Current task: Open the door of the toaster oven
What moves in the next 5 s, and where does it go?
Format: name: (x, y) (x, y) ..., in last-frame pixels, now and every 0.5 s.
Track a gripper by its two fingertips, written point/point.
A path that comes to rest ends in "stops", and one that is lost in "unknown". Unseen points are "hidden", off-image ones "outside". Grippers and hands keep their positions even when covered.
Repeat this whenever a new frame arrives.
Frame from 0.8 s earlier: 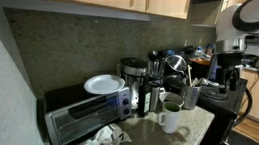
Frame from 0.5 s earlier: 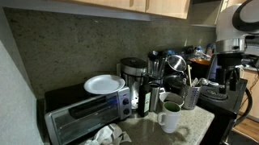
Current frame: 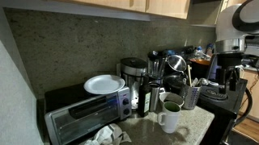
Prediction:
glass toaster oven door: (88, 117) (88, 117) (88, 117) (88, 117) (88, 117) (88, 117) (88, 118) (89, 120) (91, 125) (93, 130) (96, 136)
gripper: (231, 90)/(222, 93) (208, 106)/(197, 110) (171, 121)/(155, 127) (139, 116)/(120, 116) (119, 109)/(101, 106) (113, 105)/(95, 100) (116, 110)/(99, 106) (119, 117)/(102, 113) (122, 127)/(104, 123) (127, 135)/(108, 132) (130, 135)/(111, 135)

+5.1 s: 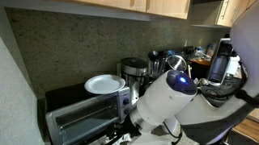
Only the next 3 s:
glass toaster oven door: (96, 137) (99, 142) stops
gripper: (130, 135)/(111, 136) (130, 143)/outside outside outside (151, 130)/(127, 136) (160, 102)/(137, 105) (160, 101)/(137, 104)

